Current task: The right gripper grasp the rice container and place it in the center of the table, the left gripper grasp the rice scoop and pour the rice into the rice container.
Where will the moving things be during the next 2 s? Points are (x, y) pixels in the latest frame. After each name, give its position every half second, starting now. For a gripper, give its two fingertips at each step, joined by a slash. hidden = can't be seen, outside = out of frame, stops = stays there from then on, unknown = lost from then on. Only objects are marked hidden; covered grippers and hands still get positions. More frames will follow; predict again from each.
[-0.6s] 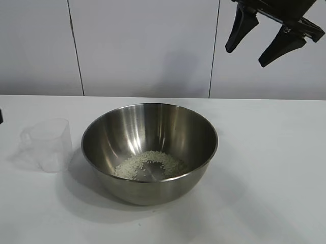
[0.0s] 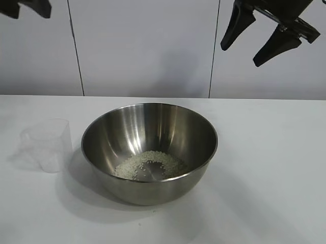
robot's left gripper: (24, 18)/(44, 17) (82, 61)/(100, 56) (80, 43)/(99, 37) (80, 47)/(100, 40) (80, 47)/(100, 40)
robot's right gripper: (231, 54)/(251, 64) (226, 53)/(246, 65) (213, 52)/(233, 66) (213, 51)/(233, 64) (211, 39)/(229, 51)

